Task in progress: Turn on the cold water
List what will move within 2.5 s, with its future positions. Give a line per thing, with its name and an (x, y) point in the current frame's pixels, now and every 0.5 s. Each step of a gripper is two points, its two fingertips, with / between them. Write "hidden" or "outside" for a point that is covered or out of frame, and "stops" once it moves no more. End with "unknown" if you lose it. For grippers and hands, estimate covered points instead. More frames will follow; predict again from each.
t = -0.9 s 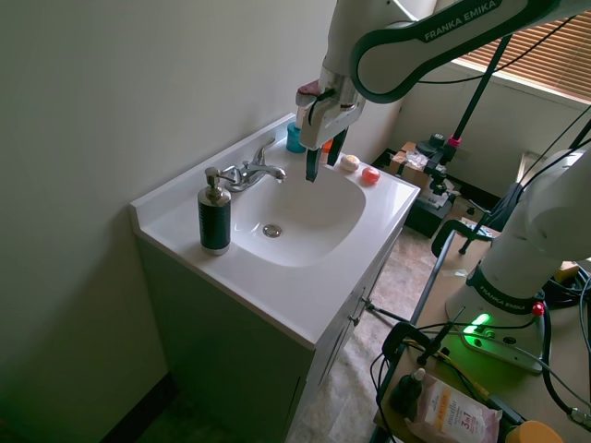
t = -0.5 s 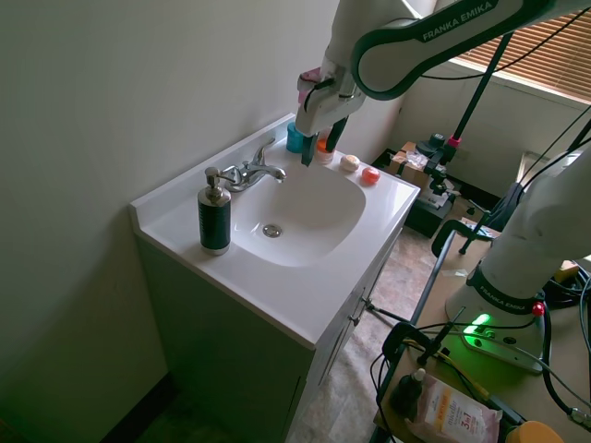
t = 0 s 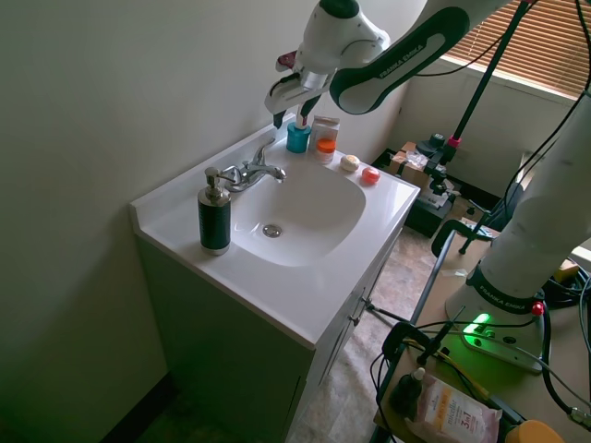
robot gripper: (278, 128)/(303, 116) (268, 140)/(293, 127) (294, 158)/(318, 146) (311, 155)/(336, 144) (294, 148)/(319, 137) (278, 156)/(304, 144)

